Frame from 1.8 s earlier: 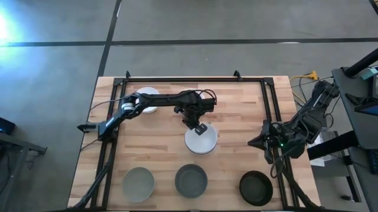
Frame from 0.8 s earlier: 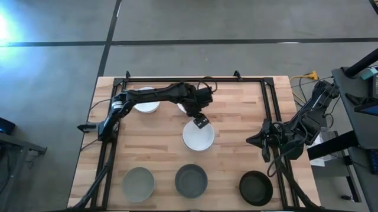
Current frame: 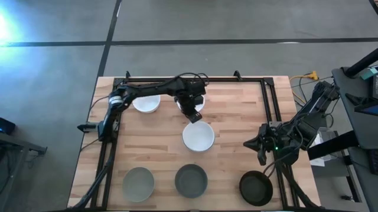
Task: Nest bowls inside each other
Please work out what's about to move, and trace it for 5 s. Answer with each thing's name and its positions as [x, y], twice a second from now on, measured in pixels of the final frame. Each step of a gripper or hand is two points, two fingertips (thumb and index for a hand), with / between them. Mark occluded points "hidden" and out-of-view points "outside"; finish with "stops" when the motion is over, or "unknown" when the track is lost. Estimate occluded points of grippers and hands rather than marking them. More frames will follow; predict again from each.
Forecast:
white bowl: [146, 100] [146, 100] [146, 100] [145, 101] [140, 105] [136, 107] [136, 107] [136, 107] [155, 109] [179, 111] [194, 116]
robot's left gripper: [195, 117]/[195, 117] [163, 103]/[163, 103] [148, 104]/[153, 108] [151, 106]/[156, 112] [155, 111]/[155, 111] [151, 105]/[151, 105] [150, 109]/[153, 112] [144, 113]/[148, 118] [147, 116]/[147, 116] [169, 112]/[169, 112] [184, 138]/[184, 138]
robot's right gripper: [243, 145]/[243, 144] [243, 143]/[243, 143] [241, 137]/[241, 137] [239, 137]/[239, 136] [239, 137]/[239, 137] [238, 134]/[239, 134] [238, 136]/[238, 135] stops

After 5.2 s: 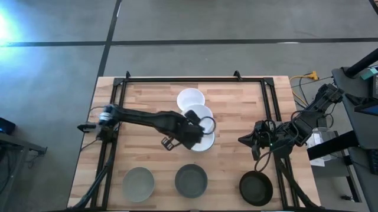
white bowl: [197, 119] [203, 130] [201, 131] stops
white bowl: [191, 101] [191, 101] [191, 101] [191, 101] [191, 101] [191, 101] [191, 101] [192, 100] [200, 97] [200, 97] [195, 94]
robot's left gripper: [185, 132]/[185, 132] [191, 139]/[191, 139] [185, 141]/[185, 141] [190, 138]/[189, 139] [195, 132]/[192, 138] [206, 115]/[206, 115] [186, 107]/[186, 109] [185, 106]/[184, 110] [186, 104]/[186, 108] [195, 99]/[194, 102] [195, 101]/[194, 104]

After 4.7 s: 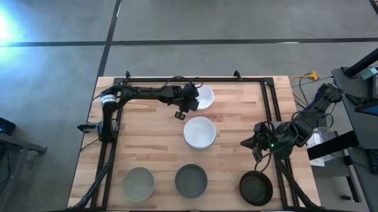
white bowl: [200, 97] [193, 93] [192, 97] [198, 109] [205, 120] [204, 126] [203, 128] [201, 131] stops
robot's left gripper: [195, 100]/[194, 104] [192, 104]/[192, 104] [189, 94]/[189, 94] [195, 125]/[195, 125] [199, 136]/[199, 136] [198, 140]/[198, 140] [197, 142]/[197, 142] [197, 143]/[196, 145] [199, 135]/[197, 141] [199, 140]/[199, 140] [197, 132]/[197, 132]
robot's right gripper: [241, 144]/[241, 143] [241, 143]/[241, 143] [239, 138]/[239, 138] [236, 128]/[237, 128] [239, 126]/[239, 126] [240, 129]/[240, 129] stops

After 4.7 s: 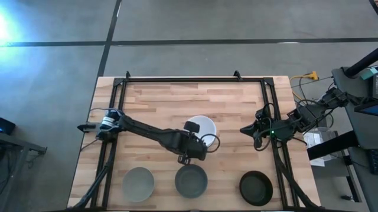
black bowl: [256, 188] [256, 188] [256, 188] [256, 188] [256, 188] [252, 187] [233, 170] [217, 139] [206, 120] [200, 118] [197, 120]
robot's left gripper: [197, 142]/[197, 142] [188, 125]/[188, 125] [176, 159]/[176, 159] [168, 172]/[168, 172] [159, 176]/[159, 176] [158, 174]/[158, 174] [159, 172]/[159, 172] [159, 171]/[159, 171] stops
robot's right gripper: [240, 131]/[240, 130] [240, 133]/[240, 133] [247, 156]/[247, 156] [252, 175]/[251, 169] [250, 177]/[249, 170] [251, 175]/[251, 175] [229, 156]/[229, 156] [215, 120]/[215, 120] [214, 113]/[214, 113] [204, 112]/[204, 112] [204, 110]/[204, 110]

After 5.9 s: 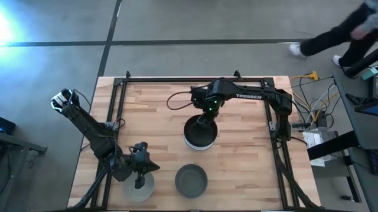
hand on the left: outside outside outside outside outside outside [118, 3]/[116, 6] [94, 19]/[91, 23] [60, 39]/[58, 45] [40, 61]/[40, 67] [29, 86]/[32, 92]
hand on the right: [352, 34]/[354, 38] [307, 16]/[309, 21] [276, 11]/[279, 15] [248, 12]/[250, 16] [217, 17]/[220, 20] [186, 21]/[189, 25] [158, 44]/[162, 48] [145, 58]/[149, 61] [99, 62]/[107, 70] [83, 70]/[92, 78] [92, 75]/[98, 78]
robot's left gripper: [160, 170]/[160, 170] [160, 172]/[160, 172] [159, 173]/[159, 173] [159, 174]/[159, 174] [159, 175]/[159, 175] [159, 175]/[159, 175] [157, 178]/[157, 178] [150, 170]/[150, 170] [157, 167]/[157, 167] [153, 163]/[153, 163] [140, 149]/[140, 149]
robot's right gripper: [207, 122]/[207, 121] [201, 120]/[203, 117] [201, 121]/[204, 117] [201, 119]/[203, 116] [198, 118]/[200, 115] [203, 119]/[203, 119] [202, 121]/[202, 121] [218, 140]/[218, 140] [215, 172]/[215, 172] [200, 182]/[204, 181] [204, 175]/[210, 173]

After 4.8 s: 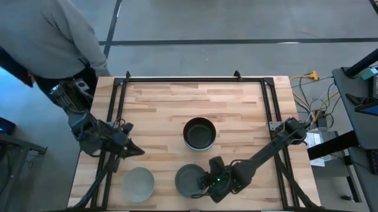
dark gray bowl: [191, 181] [191, 181] [191, 181] [190, 176] [193, 147] [196, 127] [197, 126] [197, 129] [197, 133] stops
hand on the left: [32, 77]/[32, 83] [24, 100]/[33, 104] [40, 65]/[45, 71] [53, 23]/[58, 25] [59, 18]/[63, 21] [52, 62]/[58, 64] [28, 101]/[35, 103] [25, 82]/[32, 86] [21, 63]/[30, 68] [20, 52]/[28, 58] outside
hand on the right: [98, 77]/[103, 81] [83, 72]/[90, 75] [64, 44]/[73, 48] outside outside [51, 19]/[57, 23] [66, 45]/[72, 49] [80, 56]/[86, 59] [95, 66]/[100, 69] [83, 72]/[89, 75] [52, 72]/[60, 75]
robot's left gripper: [143, 153]/[143, 153] [140, 149]/[140, 149] [143, 156]/[143, 156] [143, 157]/[143, 157] [144, 157]/[144, 157] [146, 153]/[146, 153] [151, 159]/[151, 159] [154, 162]/[154, 162] [154, 162]/[154, 162] [151, 167]/[151, 167] [150, 168]/[150, 168]
robot's right gripper: [201, 177]/[207, 175] [203, 176]/[209, 174] [201, 180]/[206, 178] [200, 176]/[200, 176] [206, 134]/[206, 134] [206, 119]/[206, 119] [208, 116]/[208, 116] [210, 122]/[210, 122] [207, 124]/[207, 124] [201, 121]/[204, 119] [200, 118]/[202, 116]

